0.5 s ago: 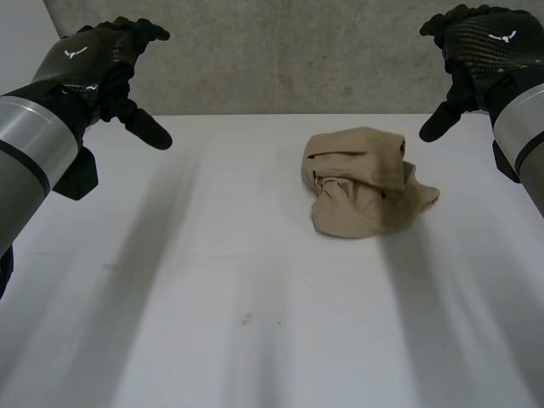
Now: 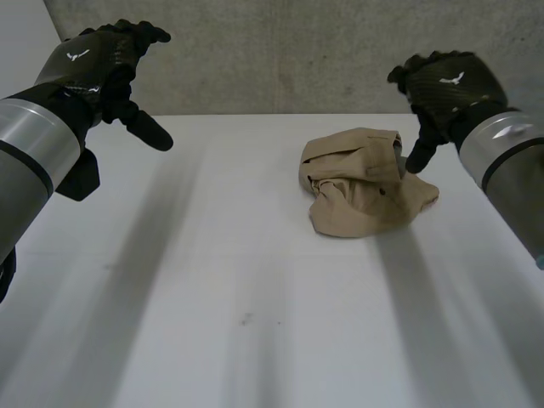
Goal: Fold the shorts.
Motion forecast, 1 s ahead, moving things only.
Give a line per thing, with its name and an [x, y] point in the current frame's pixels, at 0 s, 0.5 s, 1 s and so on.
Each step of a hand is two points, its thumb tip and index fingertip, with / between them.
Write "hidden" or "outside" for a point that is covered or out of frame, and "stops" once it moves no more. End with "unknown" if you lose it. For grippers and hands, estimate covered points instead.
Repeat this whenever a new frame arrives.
tan shorts: [362, 183] [362, 183] [410, 106]
left robot hand: [167, 145]/[167, 37] [181, 167]/[183, 76] [167, 134]/[164, 25]
right robot hand: [411, 167]/[390, 79] [373, 181]/[361, 146] outside

